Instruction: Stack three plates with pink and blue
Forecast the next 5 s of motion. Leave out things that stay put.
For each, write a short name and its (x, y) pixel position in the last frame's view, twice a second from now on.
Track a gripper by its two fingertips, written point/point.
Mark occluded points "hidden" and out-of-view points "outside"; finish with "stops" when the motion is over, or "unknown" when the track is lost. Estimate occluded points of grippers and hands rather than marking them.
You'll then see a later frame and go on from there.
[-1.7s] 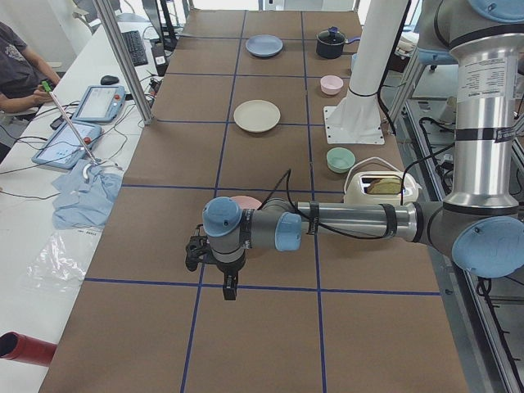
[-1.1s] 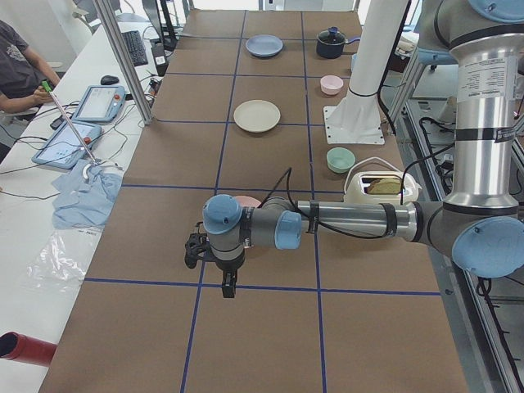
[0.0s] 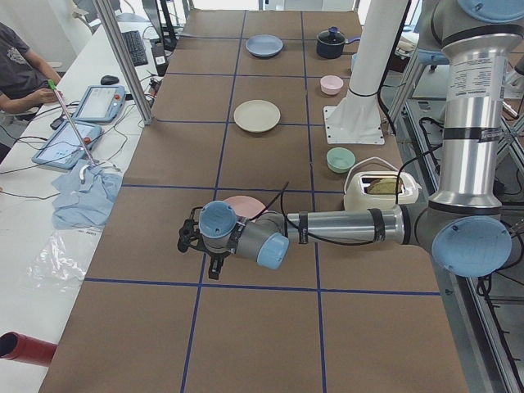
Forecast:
pink plate: (243, 219) (243, 219) (243, 219) (243, 219) (237, 205) (230, 187) (222, 158) (220, 137) (224, 128) (230, 121) (241, 114)
robot's left gripper: (219, 268)/(224, 241) (236, 258)/(236, 233) (242, 255)/(243, 235) (246, 247)/(246, 243) (242, 236)/(242, 234) (232, 202)/(232, 201) (226, 165)/(226, 164) (230, 146)/(229, 145) (231, 143)/(230, 142) (237, 135)/(237, 134) (257, 125)/(256, 124)
robot's right gripper: (268, 1)/outside (268, 1)/outside (269, 3)/outside (268, 3)/outside (267, 5)/outside (268, 16)/(267, 9) (268, 27)/(267, 20) (268, 34)/(267, 27) (267, 35)/(267, 32) (267, 35)/(267, 34) (263, 30)/(263, 29)

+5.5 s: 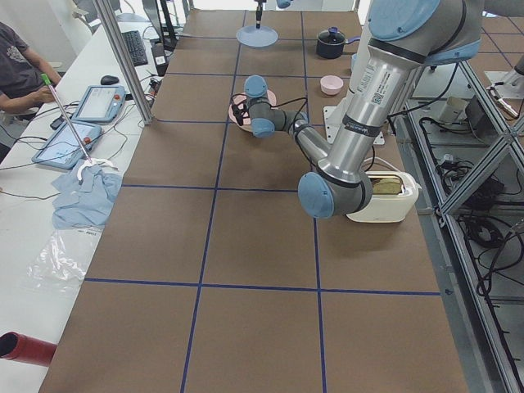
blue plate: (257, 36) (253, 33) (252, 33) (252, 49) (254, 70) (255, 91) (258, 99) (259, 106) (258, 108) stops
robot's left gripper: (260, 123)/(260, 122) (264, 123)/(264, 122) (266, 127)/(263, 119) (254, 135)/(248, 118) (238, 147)/(236, 129) (230, 161)/(232, 142) (230, 163)/(232, 144) (231, 165)/(232, 146) (231, 166)/(232, 147) (229, 169)/(231, 150) (218, 191)/(224, 172)
robot's right gripper: (259, 25)/(259, 25) (256, 23)/(256, 23) (256, 23)/(256, 23) (251, 33)/(251, 33) (253, 61)/(253, 61) (257, 80)/(257, 80) (261, 89)/(261, 88) (260, 90)/(260, 90) (257, 91)/(257, 90) (249, 82)/(250, 77) (246, 56)/(245, 47)

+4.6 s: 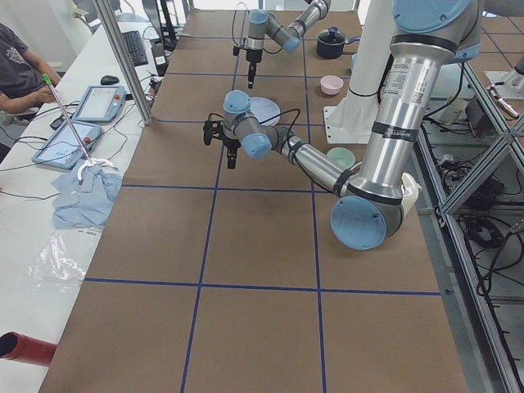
robot's left gripper: (228, 173)/(230, 153) (214, 200)/(221, 181) (200, 243)/(214, 221) (206, 281)/(220, 254) (220, 296)/(229, 266) (223, 307)/(230, 276) (228, 307)/(233, 276) (234, 312)/(237, 281) stops
robot's right gripper: (246, 75)/(248, 69) (247, 48)/(245, 39) (254, 20)/(250, 12) (261, 8)/(257, 1) (266, 4)/outside (269, 4)/outside stops

